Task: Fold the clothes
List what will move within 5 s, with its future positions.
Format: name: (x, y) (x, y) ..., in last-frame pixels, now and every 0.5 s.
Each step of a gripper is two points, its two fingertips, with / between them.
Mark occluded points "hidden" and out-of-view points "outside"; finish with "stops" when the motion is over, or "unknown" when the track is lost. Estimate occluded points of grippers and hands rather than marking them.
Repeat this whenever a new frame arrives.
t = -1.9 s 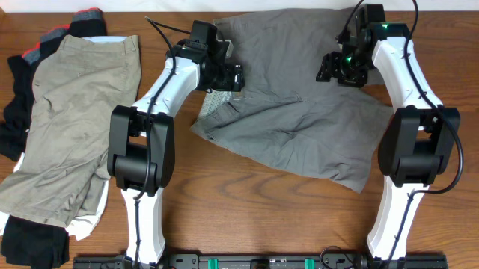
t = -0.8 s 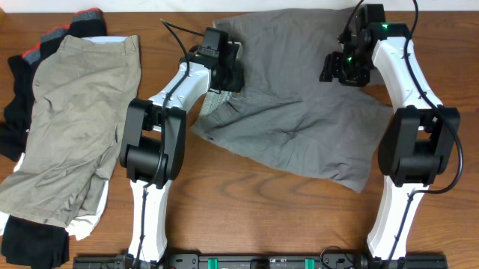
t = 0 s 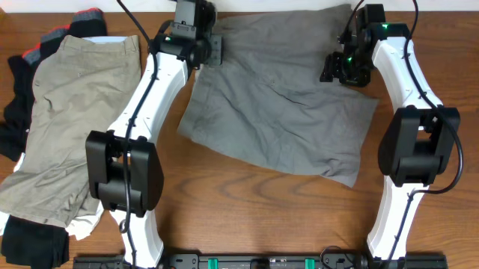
grey shorts: (281, 96) (271, 94) (271, 94) (271, 94) (271, 94) (271, 94) (271, 94) (271, 94) (270, 94) (265, 97) (259, 105)
robot's left gripper: (210, 48)/(210, 48) (184, 63)/(195, 64) (140, 75)/(176, 71) (123, 113)/(164, 104) (145, 139)/(182, 136) (158, 139)/(192, 137) (169, 144)/(199, 144) (186, 148)/(187, 147) (187, 148)/(187, 147) (185, 159)/(185, 159) (180, 168)/(181, 167)
robot's right gripper: (322, 79)/(341, 83) (322, 80)/(342, 84) (326, 81)/(345, 85) (335, 105)/(360, 108) (316, 160)/(340, 166) (315, 169)/(338, 177) (318, 167)/(340, 175) (324, 173)/(347, 183) (325, 179)/(340, 187) (337, 175)/(337, 175) (363, 148)/(363, 148)

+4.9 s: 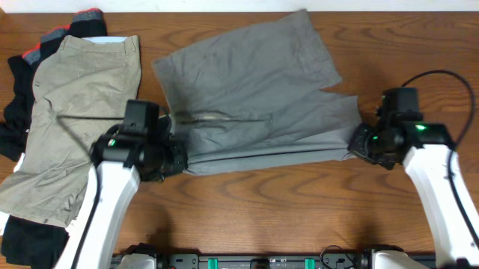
grey shorts: (257, 102) (263, 119) (265, 120) (254, 119) (250, 115) (249, 112) (248, 110) stops
robot's left gripper: (182, 163)/(182, 163) (174, 181)/(175, 181) (168, 146)/(169, 146) (159, 123)/(160, 123) (134, 106)/(163, 90) (128, 111)/(161, 94) (164, 124)/(167, 123) (167, 121)/(167, 121) (167, 121)/(167, 121) (166, 116)/(168, 116) (160, 137)/(178, 131)
robot's right gripper: (357, 148)/(357, 148) (377, 141)/(377, 141) (350, 88)/(350, 88) (313, 78)/(313, 78) (290, 55)/(313, 52) (281, 68)/(310, 66) (269, 82)/(275, 80) (260, 94)/(262, 93) (252, 66)/(255, 65) (252, 66)/(269, 62) (289, 75)/(302, 74)

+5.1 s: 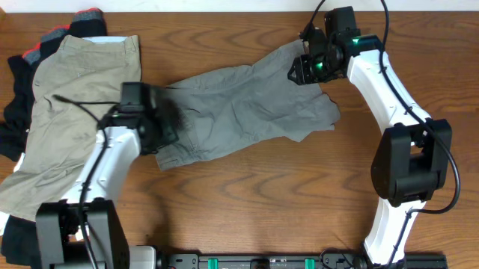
grey shorts: (246, 109) (245, 108) (245, 108) (243, 108) (242, 108) (242, 108) (241, 109) (242, 106) (248, 100) (269, 101) (271, 103)
robot's left gripper: (157, 140)/(174, 133) (161, 128)/(166, 125) (164, 132)/(166, 130) (151, 137)/(167, 128) (148, 139)/(165, 128) (156, 134)/(170, 124) (162, 133)/(163, 132) (151, 112)/(152, 112) (200, 89)/(201, 89) (256, 91)/(257, 91) (251, 92)/(273, 95)
robot's right gripper: (289, 76)/(302, 74) (292, 80)/(300, 79) (292, 90)/(292, 90) (290, 95)/(290, 95) (290, 95)/(290, 95) (290, 95)/(290, 95) (290, 96)/(290, 96) (285, 102)/(285, 102) (281, 102)/(281, 102) (281, 102)/(281, 102) (282, 97)/(282, 97)

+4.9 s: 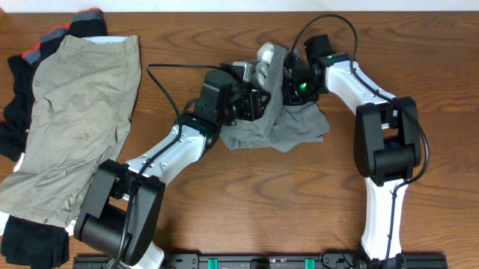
grey shorts: (272, 103) (270, 103) (269, 103) (270, 104) (271, 103) (272, 102) (272, 102) (273, 102) (273, 102) (273, 102) (280, 95)
robot's left gripper: (254, 92)/(270, 95) (236, 86)/(264, 86) (153, 89)/(178, 74) (151, 94)/(176, 80) stops
robot's right gripper: (280, 101)/(280, 101) (308, 53)/(308, 53) (271, 77)/(293, 74) (280, 91)/(280, 91) (311, 100)/(319, 100) (296, 81)/(316, 81) (279, 98)/(289, 97) (300, 106)/(300, 106) (298, 113)/(307, 113) (306, 93)/(331, 93) (298, 104)/(307, 103)

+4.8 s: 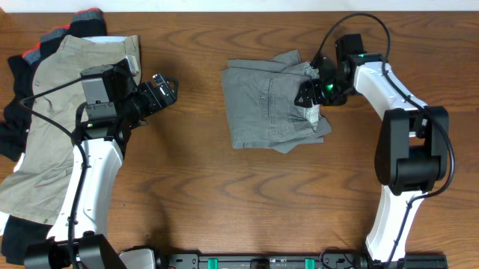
grey shorts: (273, 102) (291, 85) (308, 67) (383, 66) (426, 66) (438, 63) (424, 57) (404, 57) (400, 56) (411, 58) (418, 55)
robot's right gripper: (296, 102)/(317, 101) (297, 102)/(297, 102) (328, 74)/(328, 74) (422, 85)/(422, 85) (445, 91)/(445, 91) (445, 83)/(445, 83) (425, 79)/(425, 79) (404, 79)/(404, 79) (416, 79)/(416, 79) (428, 79)/(428, 79) (427, 60)/(433, 84)

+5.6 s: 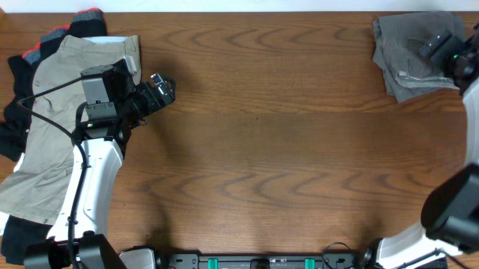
robot's right gripper: (430, 41)/(460, 64) (408, 44)/(448, 45) (443, 45)/(452, 46) (458, 81)/(464, 83) (452, 84)/(461, 88) (455, 52)/outside (447, 75)/outside (412, 87)/(460, 87) (379, 130)/(426, 127) (366, 138)/(410, 138) (362, 148)/(404, 149)

